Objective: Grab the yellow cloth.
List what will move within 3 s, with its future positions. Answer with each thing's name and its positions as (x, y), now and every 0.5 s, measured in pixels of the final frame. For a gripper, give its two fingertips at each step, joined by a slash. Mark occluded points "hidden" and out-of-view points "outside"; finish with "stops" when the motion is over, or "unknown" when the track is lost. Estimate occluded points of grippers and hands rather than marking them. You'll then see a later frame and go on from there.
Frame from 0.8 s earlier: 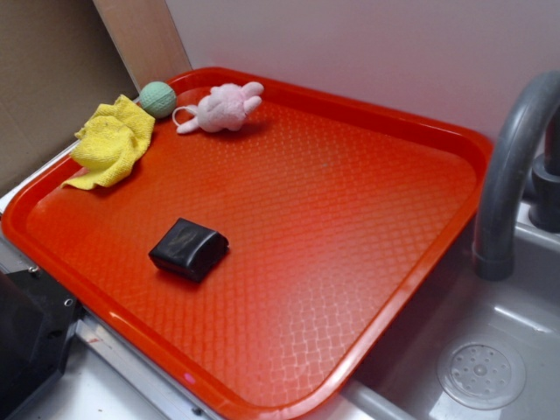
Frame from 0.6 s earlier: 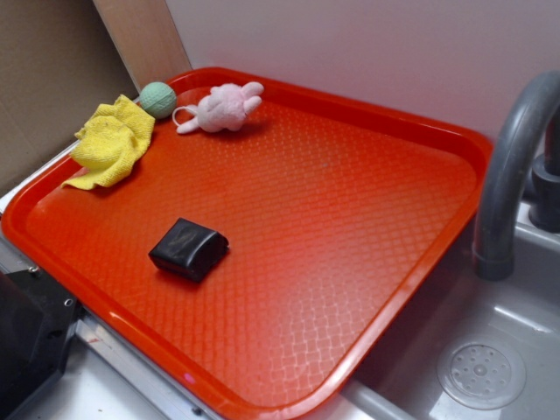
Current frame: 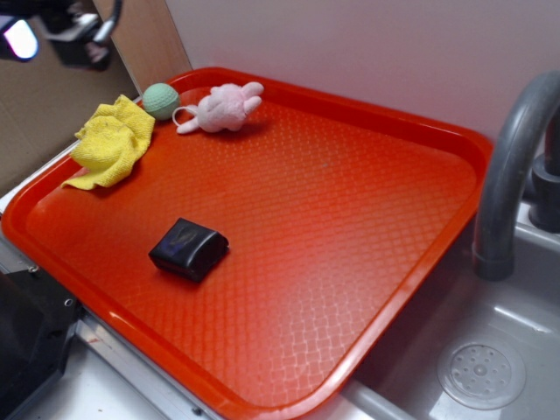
yellow cloth: (111, 144) (111, 144) (111, 144) (110, 147) (107, 161) (105, 156) (85, 118)
black gripper: (24, 54)/(86, 62) (56, 92)/(116, 87) (63, 100)/(122, 92) (90, 134)/(146, 126) (103, 159)/(141, 155) (98, 151)/(123, 148) (58, 103)/(82, 103)

